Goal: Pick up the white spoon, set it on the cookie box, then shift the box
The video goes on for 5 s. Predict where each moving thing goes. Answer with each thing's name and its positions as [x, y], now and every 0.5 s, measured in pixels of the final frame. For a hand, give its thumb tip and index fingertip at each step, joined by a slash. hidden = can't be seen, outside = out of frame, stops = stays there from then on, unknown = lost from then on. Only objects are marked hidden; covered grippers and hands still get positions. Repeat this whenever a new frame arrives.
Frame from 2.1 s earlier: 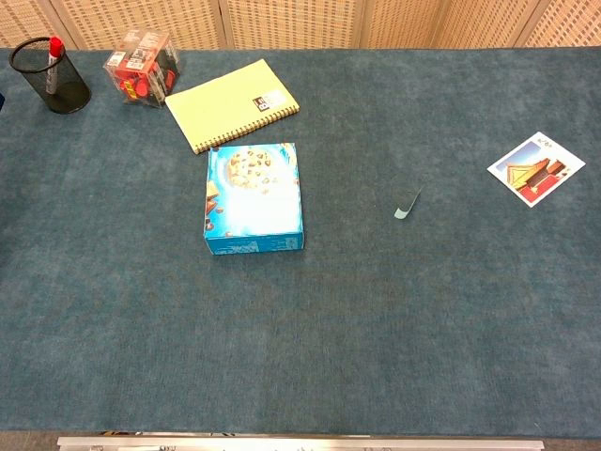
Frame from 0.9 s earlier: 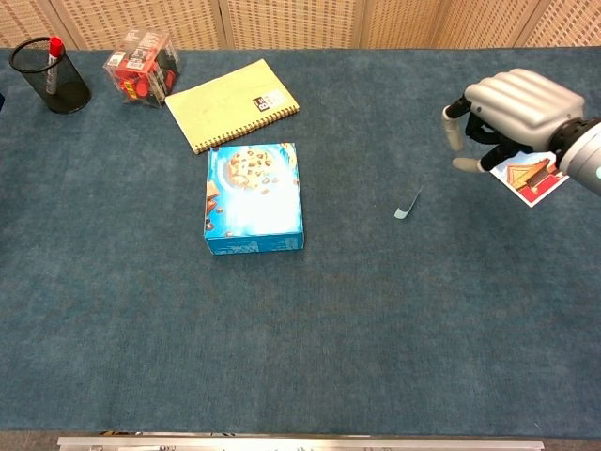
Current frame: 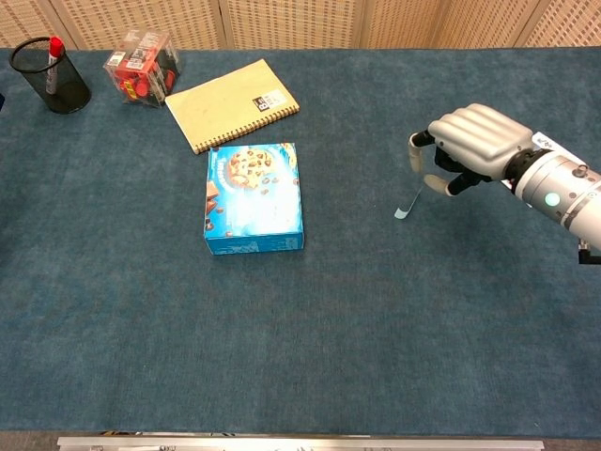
white spoon-like curled strip: [409, 204] [409, 204] [409, 204] [409, 204] [409, 204] [409, 204] [410, 202] [406, 193] [373, 143] [326, 144] [291, 158]
right robot hand: [426, 179]/[417, 170] [427, 194]/[417, 185] [423, 202]/[413, 194] [420, 203]/[411, 195] [422, 205]/[413, 197] [417, 200]/[409, 195] [419, 198]/[415, 195] [415, 190]/[411, 185] [383, 136]/[378, 133] [335, 136]/[330, 132] [295, 152]/[290, 148]

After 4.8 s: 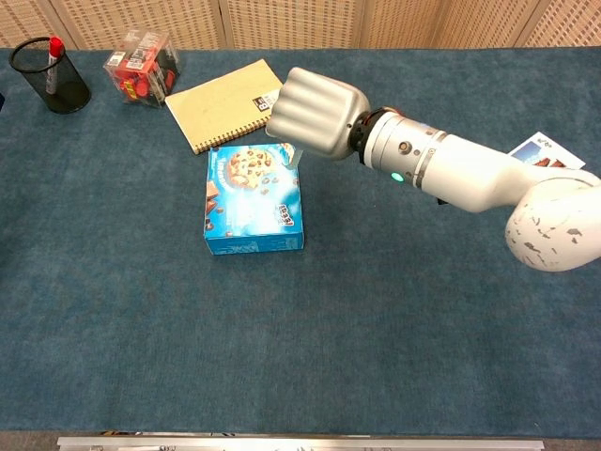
white spoon-like curled strip: [298, 153] [281, 164] [270, 179] [269, 183] stops
left robot hand: outside outside outside outside outside outside outside outside [8, 146]/[54, 95] [79, 148]/[128, 119] [158, 156]/[206, 136]
right robot hand: [302, 147]/[298, 143] [285, 160]/[280, 155] [274, 175]/[269, 171] [272, 179]/[265, 176] [270, 183]/[249, 179] [277, 181]/[232, 160] [277, 198]/[223, 155] [311, 158]/[265, 94] [444, 54]/[405, 33] [522, 21]/[484, 14] [531, 35]/[494, 27]

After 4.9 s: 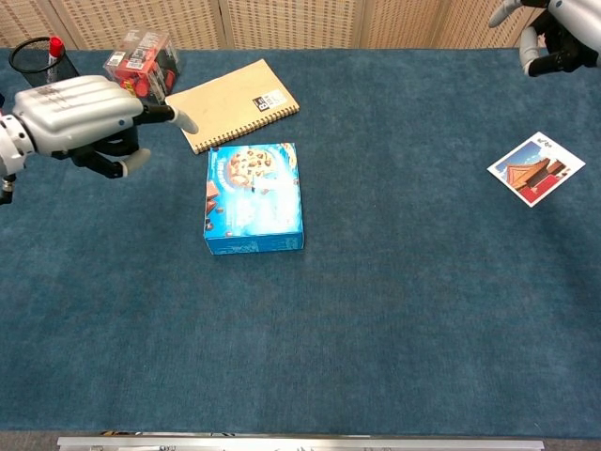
white spoon-like curled strip: [271, 184] [271, 184] [271, 184] [271, 182] [262, 176] stops
left robot hand: [146, 152]/[195, 131] [202, 172]/[250, 156] [210, 182]/[254, 168] [215, 192]/[257, 180] [212, 196]/[253, 185] [212, 197]/[253, 186] [207, 197]/[250, 186] [204, 199]/[246, 187] [205, 199]/[247, 187] [208, 198]/[250, 186] [212, 197]/[253, 186]
right robot hand: [529, 32]/[491, 24] [540, 47]/[504, 38] [547, 49]/[511, 40] [554, 50]/[518, 41] [560, 50]/[524, 41] [565, 48]/[529, 39] [566, 48]/[530, 39] [569, 48]/[532, 39] [574, 47]/[536, 39] [576, 49]/[538, 40] [579, 49]/[541, 39]

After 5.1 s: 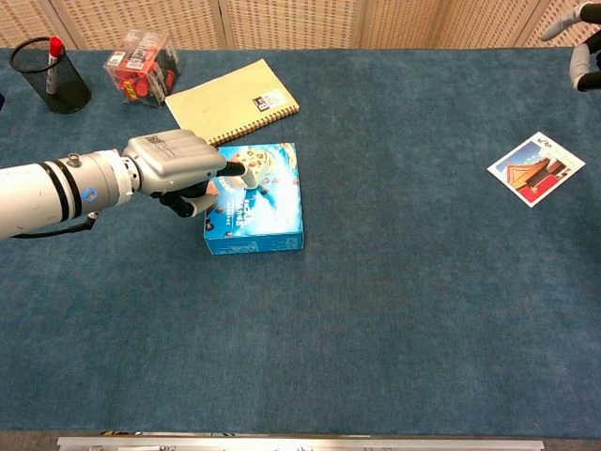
white spoon-like curled strip: [259, 175] [252, 175] [247, 176] [242, 176] [239, 177] stops
blue cookie box: [254, 198] [251, 198] [248, 199] [244, 200] stops
left robot hand: [213, 197]/[254, 186] [201, 196]/[242, 184] [193, 202]/[234, 189] [181, 183]/[224, 165] [171, 180]/[214, 161] [174, 195]/[216, 180] [187, 200]/[228, 186] [187, 201]/[227, 187] [186, 204]/[224, 192] [175, 185]/[215, 168] [110, 143]/[152, 104]
right robot hand: [580, 48]/[543, 39] [578, 50]/[541, 40] [578, 47]/[540, 38] [585, 44]/[547, 34] [593, 43]/[558, 30] [599, 47]/[569, 29] [599, 56]/[574, 31] [599, 59]/[576, 32] [599, 60]/[578, 32] [599, 60]/[580, 28] outside

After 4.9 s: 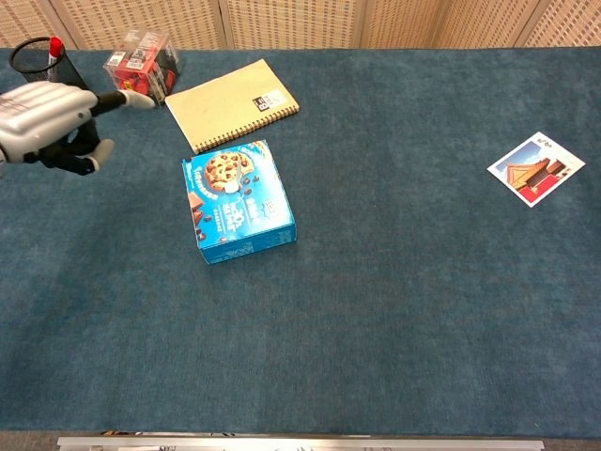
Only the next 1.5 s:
robot's left hand: [106, 153] outside outside outside

